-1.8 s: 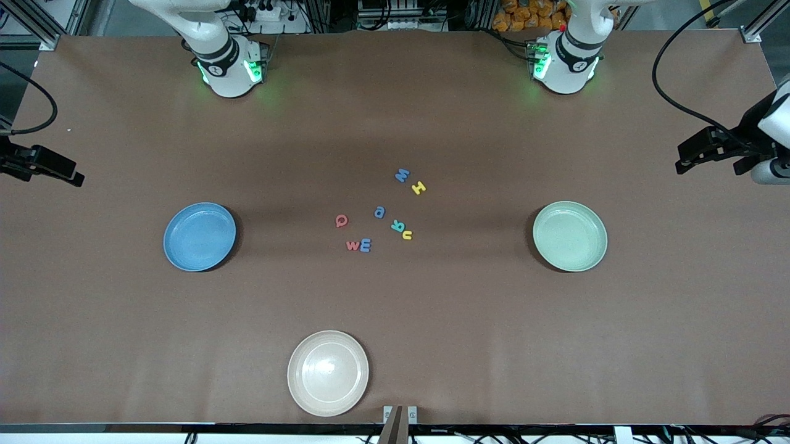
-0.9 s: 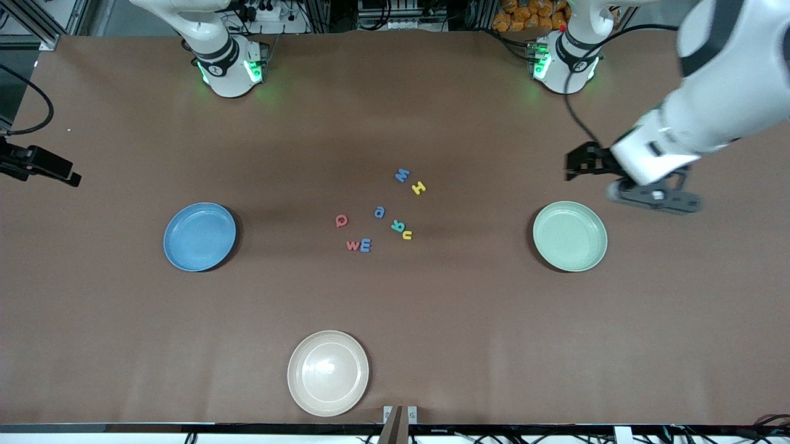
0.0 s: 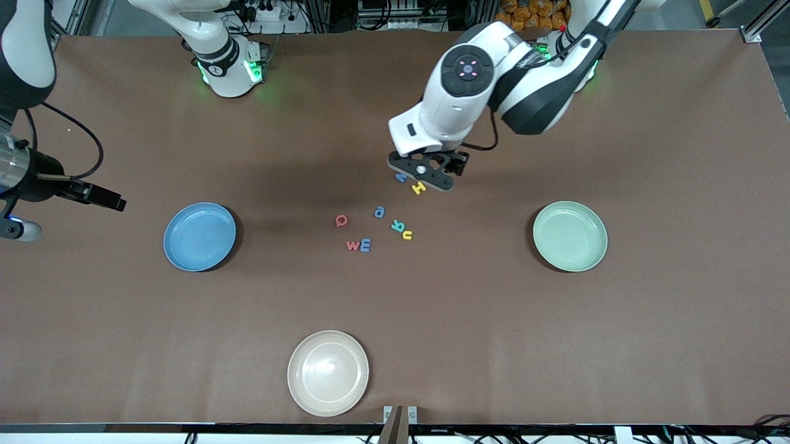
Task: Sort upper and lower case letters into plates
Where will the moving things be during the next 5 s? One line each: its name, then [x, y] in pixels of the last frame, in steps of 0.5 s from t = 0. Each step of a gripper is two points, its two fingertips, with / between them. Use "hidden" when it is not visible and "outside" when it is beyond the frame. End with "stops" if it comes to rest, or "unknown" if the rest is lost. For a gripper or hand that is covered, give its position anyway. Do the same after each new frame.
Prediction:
blue letter M: [402, 175] [402, 175] [402, 175] [402, 175] [402, 175] [402, 175] [402, 175] hidden hidden [453, 213] hidden
robot's left gripper: [407, 155]/[444, 172] [376, 156]/[409, 170] [378, 163]/[406, 177] [387, 161]/[411, 174] [387, 165]/[409, 177] [388, 166]/[407, 176] [388, 167]/[407, 177] [393, 172]/[402, 177] [396, 183]/[407, 188] [446, 211]/[459, 213] [525, 237]/[539, 239]
robot's right gripper: [80, 195]/[122, 206] [125, 214]/[163, 231] [189, 245]/[218, 269] [234, 252]/[253, 283] [264, 260]/[278, 293] [285, 264]/[297, 297] [297, 265]/[308, 297] [321, 258]/[330, 289] [331, 251]/[338, 283] [338, 245]/[345, 276] [343, 238]/[351, 268]

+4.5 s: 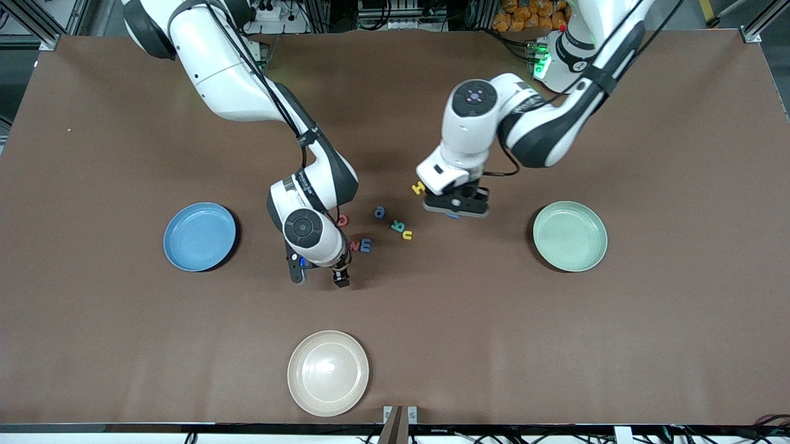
blue letter M: [453, 213] hidden hidden hidden hidden hidden hidden [574, 243] stops
red letter w: [353, 245] hidden hidden hidden hidden hidden hidden [263, 232] [216, 219] [198, 222] [216, 233]
robot's left gripper: [447, 212]/[460, 213] [526, 237]/[540, 239] [572, 240]/[585, 243] [570, 236]/[588, 240] [555, 237]/[590, 244] [543, 241]/[579, 249] [525, 239]/[562, 248] [488, 230]/[524, 235] [449, 220]/[484, 217] [420, 218]/[454, 213] [390, 207]/[423, 212]
robot's right gripper: [339, 245]/[345, 276] [343, 238]/[351, 268] [347, 235]/[354, 265] [349, 235]/[356, 263] [353, 245]/[355, 255] [352, 245]/[354, 254] [315, 242]/[319, 252] [249, 227]/[255, 236] [211, 216]/[217, 223] [195, 220]/[200, 227] [188, 214]/[205, 233]

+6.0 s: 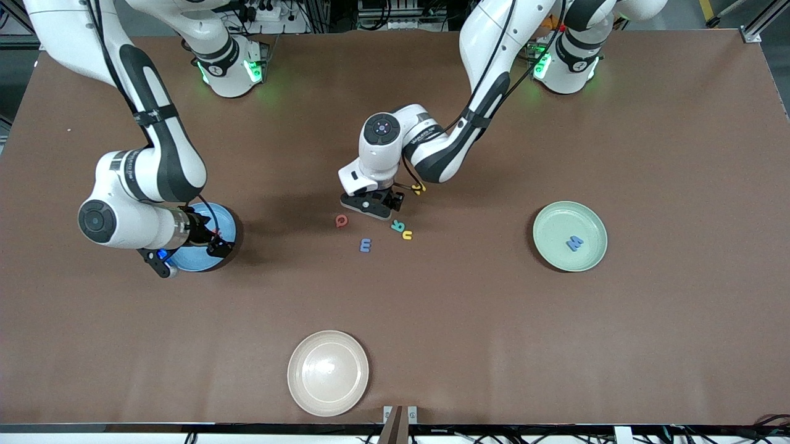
robot's left gripper: [361, 202]/[386, 210] [364, 203]/[386, 211] [365, 205]/[385, 212] [368, 208]/[386, 215] [367, 209]/[385, 216] [366, 218]/[385, 225] [365, 230]/[385, 236] [387, 250]/[406, 255] [397, 242]/[414, 247] [408, 208]/[424, 213] [409, 185]/[422, 195]
robot's right gripper: [208, 221]/[230, 245] [229, 227]/[252, 249] [238, 229]/[261, 251] [238, 230]/[261, 251] [238, 230]/[261, 251] [238, 230]/[261, 252] [268, 226]/[292, 247] [277, 225]/[302, 245] [296, 216]/[322, 233] stops

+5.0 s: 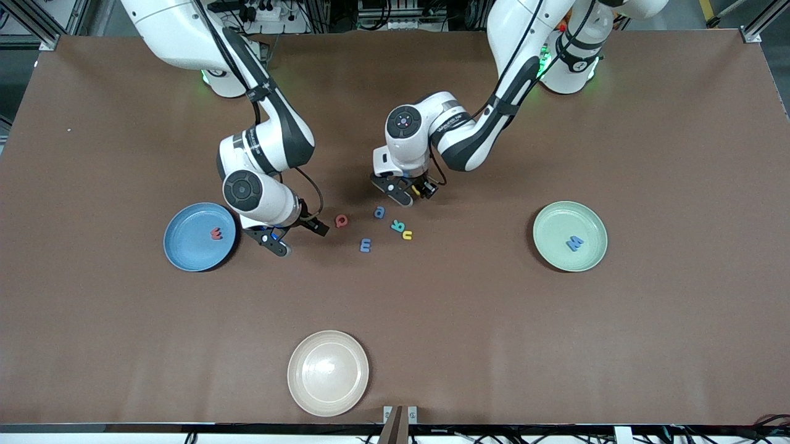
robot's left gripper: [408, 185]/[422, 195] [412, 185]/[425, 196] [411, 182]/[423, 193] [411, 182]/[420, 190] [426, 195]/[435, 202] [508, 221]/[521, 225] [556, 222]/[569, 224] [563, 220]/[580, 222] [555, 224]/[590, 227] [546, 230]/[582, 235] [541, 232]/[577, 239]
robot's right gripper: [295, 210]/[321, 227] [294, 210]/[321, 227] [294, 210]/[320, 227] [294, 210]/[320, 227] [303, 210]/[330, 226] [327, 203]/[355, 215] [346, 192]/[375, 201] [356, 198]/[386, 204] [360, 206]/[390, 212] [362, 207]/[392, 213] [368, 209]/[394, 215]

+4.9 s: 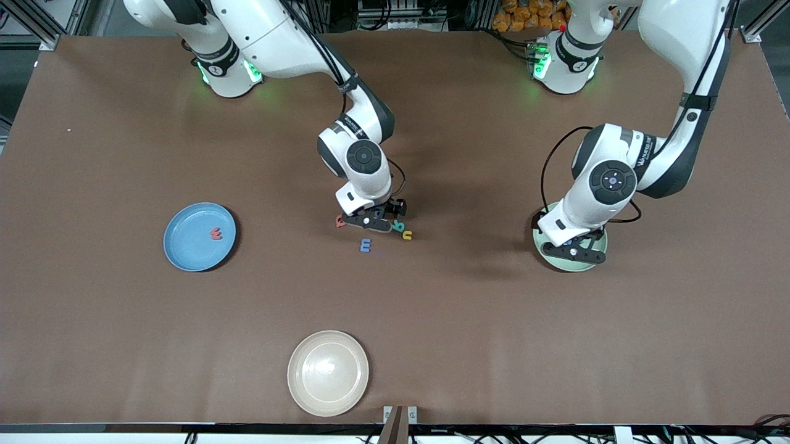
robot's left gripper: [542, 232]/[578, 238] [539, 233]/[575, 239] [531, 231]/[567, 236] [501, 226]/[536, 223] [443, 224]/[472, 209] [411, 240]/[431, 215] [397, 244]/[413, 218] [393, 239]/[409, 214] [391, 236]/[405, 216] [393, 233]/[402, 222] [399, 238]/[405, 231]
robot's right gripper: [367, 208]/[394, 214] [377, 212]/[386, 214] [374, 213]/[383, 215] [332, 229]/[342, 232] [250, 239]/[259, 242] [199, 232]/[208, 235] [195, 228]/[205, 230] [181, 226]/[208, 233] [182, 226]/[211, 233] [191, 226]/[221, 235] [204, 227]/[233, 237]

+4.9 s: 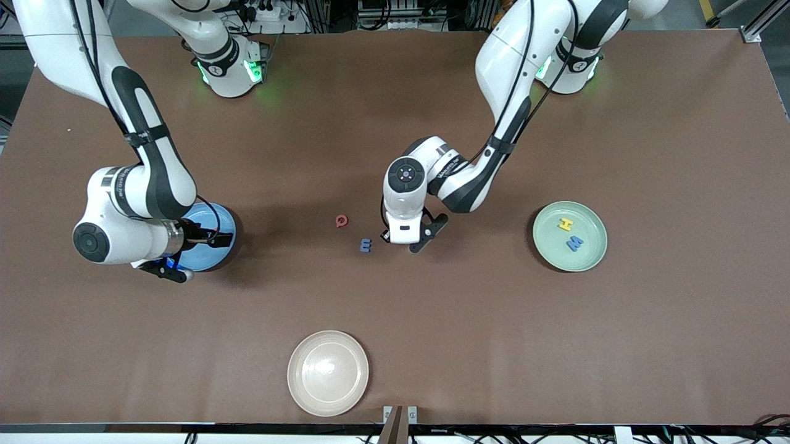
robot's left gripper: [397, 236]/[404, 230] [397, 232]/[405, 226] [474, 245]/[484, 241] [559, 236]/[571, 237] [569, 231]/[580, 233] [564, 236]/[574, 237] [555, 236]/[583, 243] [538, 237]/[574, 245] [506, 229]/[543, 235] [473, 222]/[510, 229] [409, 210]/[444, 224]
robot's right gripper: [200, 227]/[230, 236] [236, 227]/[265, 240] [303, 227]/[331, 242] [343, 233]/[372, 243] [350, 235]/[379, 244] [350, 237]/[379, 245] [355, 241]/[377, 246] [361, 244]/[372, 246] [363, 249]/[372, 251] [326, 258]/[335, 262] [254, 251]/[263, 254]

